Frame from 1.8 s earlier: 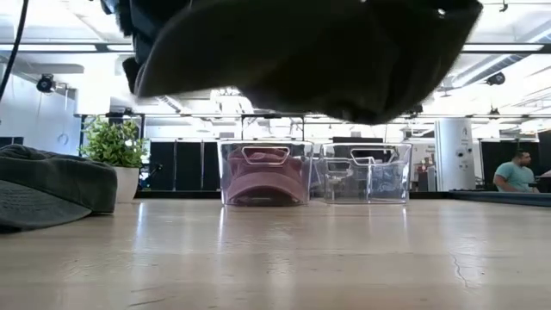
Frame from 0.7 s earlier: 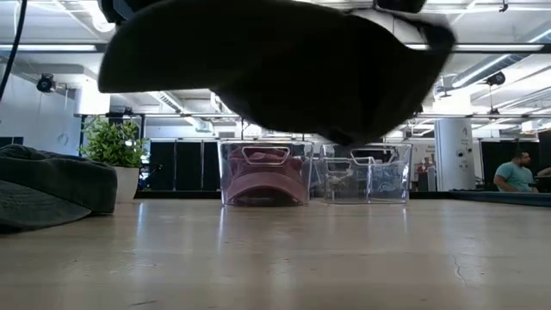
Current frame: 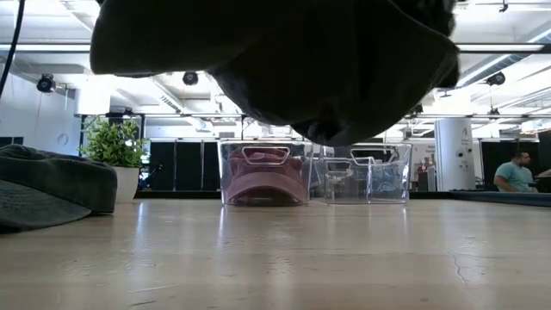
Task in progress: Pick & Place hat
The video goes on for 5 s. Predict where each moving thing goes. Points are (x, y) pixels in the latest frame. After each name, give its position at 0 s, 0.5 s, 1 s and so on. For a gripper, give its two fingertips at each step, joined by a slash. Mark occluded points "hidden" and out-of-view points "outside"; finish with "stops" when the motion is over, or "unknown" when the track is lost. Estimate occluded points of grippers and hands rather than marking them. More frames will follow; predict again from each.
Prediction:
dark gray baseball cap: (282, 53) (281, 55) (279, 90) (286, 97) (289, 99) (291, 102) (297, 102) (291, 110) (294, 103) (294, 95) (293, 86)
robot's left gripper: (180, 49)/(180, 48) (189, 54)/(189, 53) (195, 61)/(195, 61) (202, 85)/(202, 85) (199, 95)/(199, 94) (207, 86)/(208, 86) (215, 74)/(215, 73) (205, 98)/(205, 97) (213, 90)/(214, 90) (218, 83)/(218, 82) (230, 68)/(230, 68)
robot's right gripper: (378, 94)/(386, 106) (289, 55)/(298, 74) (244, 98)/(256, 113) (274, 62)/(285, 78) (336, 60)/(346, 73) (343, 93)/(352, 104) (316, 118)/(325, 129) (292, 56)/(301, 74) (385, 81)/(394, 92) (373, 57)/(395, 88) (357, 76)/(379, 109)

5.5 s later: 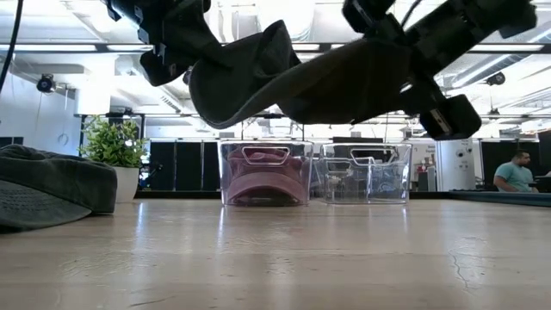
dark gray baseball cap: (293, 77) (286, 86) (288, 84) (290, 91) (285, 135) (281, 179) (279, 189) (278, 189) (301, 191) (314, 188) (317, 187)
robot's left gripper: (231, 67)/(231, 67) (228, 69)/(228, 69) (226, 72)/(226, 71) (229, 70)/(229, 70) (221, 103)/(221, 103) (220, 146)/(223, 143) (184, 139)/(199, 124) (184, 159)/(187, 150) (217, 165)/(225, 149) (224, 195)/(227, 182) (154, 149)/(148, 135)
robot's right gripper: (335, 101)/(351, 123) (301, 112)/(325, 132) (336, 114)/(362, 129) (351, 68)/(376, 91) (401, 79)/(427, 100) (378, 75)/(409, 103) (373, 70)/(405, 101) (320, 56)/(357, 98) (264, 63)/(305, 102) (290, 73)/(332, 108) (275, 122)/(313, 146)

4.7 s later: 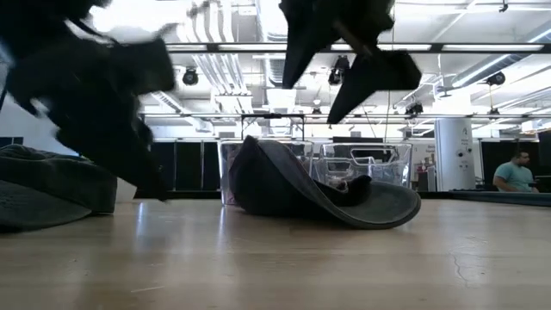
dark gray baseball cap: (317, 187) (320, 188) (327, 189) (317, 178) (291, 165) (272, 172) (253, 179) (253, 185) (257, 190) (262, 195) (253, 196)
robot's left gripper: (163, 194)/(158, 188) (154, 146)/(148, 133) (146, 155)/(140, 143) (144, 155)/(138, 144) (147, 107)/(142, 84) (151, 39)/(149, 6) (144, 57)/(144, 23) (113, 136)/(114, 104) (111, 134)/(110, 102) (147, 146)/(155, 126) (166, 178)/(177, 156)
robot's right gripper: (293, 90)/(332, 121) (258, 124)/(298, 148) (273, 170)/(308, 170) (294, 179)/(303, 178) (274, 69)/(275, 69) (284, 1)/(284, 1) (309, 150)/(309, 151) (319, 182)/(335, 208) (327, 159)/(346, 195) (383, 84)/(381, 123) (381, 154)/(380, 186)

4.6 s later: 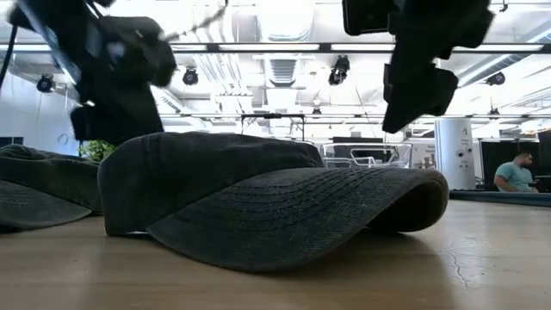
dark gray baseball cap: (263, 196) (251, 196) (239, 196) (232, 193) (232, 188) (235, 183) (237, 181) (237, 184) (237, 182) (242, 171) (269, 106)
dark gray baseball cap: (41, 188) (44, 190) (46, 192) (51, 192) (57, 191) stops
robot's left gripper: (154, 159)/(164, 143) (166, 186)/(176, 163) (178, 195)/(189, 166) (190, 192)/(199, 164) (209, 146)/(212, 134) (226, 86)/(226, 86) (222, 117)/(224, 103) (219, 145)/(225, 111) (230, 162)/(234, 126) (236, 118)/(236, 116) (271, 24)/(271, 23)
robot's right gripper: (393, 85)/(388, 127) (375, 169)/(376, 198) (364, 208)/(369, 224) (337, 215)/(347, 220) (357, 233)/(359, 231) (356, 233)/(357, 227) (358, 235)/(359, 227) (359, 235)/(359, 227) (358, 235)/(358, 227) (354, 216)/(356, 213) (435, 119)/(441, 124)

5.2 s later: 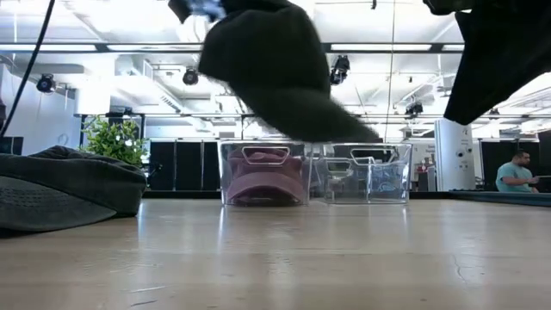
dark gray baseball cap: (280, 74) (322, 74) (327, 104) (333, 134) (332, 145) (336, 152) (340, 159) stops
clear plastic bin: (363, 173) (363, 173) (357, 173) (352, 173) stops
clear plastic bin with pink caps: (266, 173) (266, 173) (261, 173) (257, 173) stops
robot's left gripper: (289, 11)/(289, 11) (326, 37)/(326, 37) (333, 91)/(333, 91) (326, 107)/(326, 107) (342, 105)/(342, 104) (342, 130)/(342, 130) (352, 139)/(352, 139) (334, 148)/(337, 149) (333, 134)/(339, 136) (336, 135)/(344, 135) (315, 113)/(322, 114)
robot's right gripper: (449, 121)/(459, 124) (438, 87)/(459, 92) (447, 101)/(468, 105) (450, 110)/(472, 112) (443, 109)/(466, 113) (439, 109)/(462, 114) (441, 114)/(464, 119) (423, 114)/(446, 120) (415, 118)/(435, 123) (417, 119)/(436, 123) (428, 111)/(446, 118)

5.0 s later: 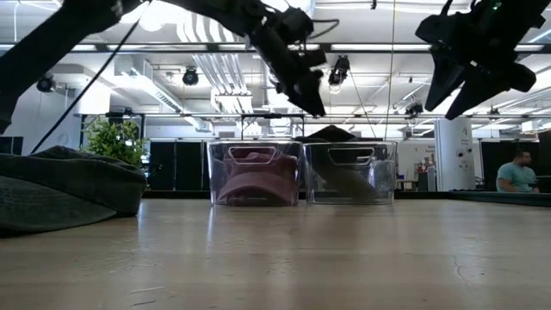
dark gray baseball cap: (340, 162) (340, 162) (343, 161) (347, 164) (362, 162) (359, 167) (359, 167) (359, 168) stops
clear plastic bin: (350, 173) (350, 173) (350, 173) (354, 173) (369, 173) stops
robot's left gripper: (315, 113)/(322, 114) (290, 129)/(297, 125) (316, 134)/(319, 133) (319, 159)/(319, 160) (339, 148)/(340, 149) (331, 149)/(332, 151) (313, 119)/(315, 119) (309, 136)/(312, 135) (309, 144)/(312, 144) (326, 156)/(329, 156) (332, 170)/(335, 170)
robot's right gripper: (428, 111)/(446, 118) (421, 109)/(438, 115) (422, 110)/(438, 116) (418, 114)/(435, 121) (415, 116)/(432, 124) (410, 117)/(428, 126) (399, 122)/(418, 128) (388, 131)/(404, 131) (351, 153)/(364, 152) (355, 144)/(366, 143) (361, 145)/(372, 146)

